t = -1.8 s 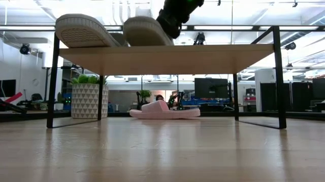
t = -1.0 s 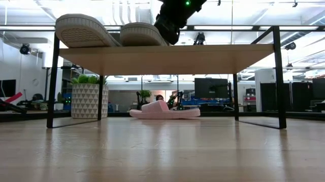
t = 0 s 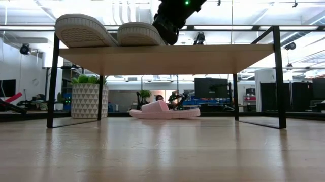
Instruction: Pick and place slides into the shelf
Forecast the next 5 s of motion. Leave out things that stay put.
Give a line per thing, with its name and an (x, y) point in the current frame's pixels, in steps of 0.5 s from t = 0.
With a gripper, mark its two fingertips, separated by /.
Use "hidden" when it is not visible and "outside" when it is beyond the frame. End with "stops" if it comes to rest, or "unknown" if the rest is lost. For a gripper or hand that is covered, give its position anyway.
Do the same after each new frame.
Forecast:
robot's left gripper: outside outside outside outside outside outside outside outside (1, 5)/outside outside outside
robot's right gripper: (150, 38)/(150, 38) (149, 39)/(150, 38) (148, 40)/(151, 36) (144, 19)/(148, 16) outside outside outside outside outside outside outside

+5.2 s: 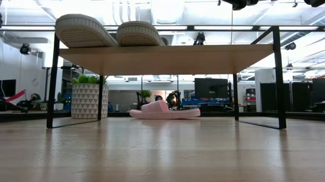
pink slide sandal: hidden hidden hidden hidden hidden hidden hidden (6, 44) (13, 17) hidden hidden

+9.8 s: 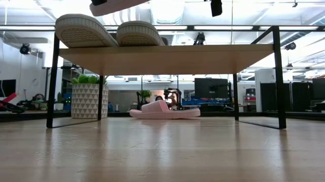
pink slide sandal: (119, 4) (118, 4) (117, 3) (138, 4) (160, 6) (186, 12) (199, 9) (198, 7) (195, 6) (191, 4) (188, 4)

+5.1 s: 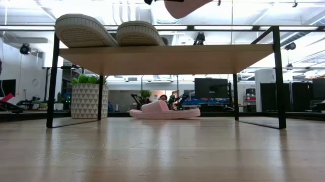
pink slide sandal: (188, 4) (186, 4) (188, 6) (191, 8) (192, 7) (191, 7) (185, 8) (178, 8) (170, 11) (159, 10) (158, 10)
robot's left gripper: outside outside (174, 2)/(173, 4) (175, 14)/(175, 16) (180, 4)/(179, 6) (177, 8)/(176, 10) (175, 11)/(175, 14) (167, 10)/(167, 12) (151, 18)/(151, 20) (139, 20)/(139, 22) (138, 21)/(138, 23)
robot's right gripper: outside outside outside outside outside outside outside outside outside outside (195, 22)/(196, 19)

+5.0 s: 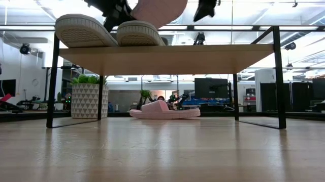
pink slide sandal: (158, 10) (165, 12) (167, 11) (169, 11) (169, 10) (168, 10) (180, 14) (193, 20) (208, 25) (212, 39) (220, 40)
robot's left gripper: (138, 21)/(138, 23) (144, 22)/(144, 24) (149, 23)/(149, 25) (151, 20)/(151, 22) (153, 16)/(153, 18) (153, 15)/(154, 17) (144, 10)/(146, 16) (121, 6)/(124, 7) (119, 17)/(122, 18) stops
robot's right gripper: (195, 22)/(196, 19) outside outside outside outside outside outside outside (212, 5)/(212, 5) (213, 25)/(213, 25) (224, 29)/(224, 29)

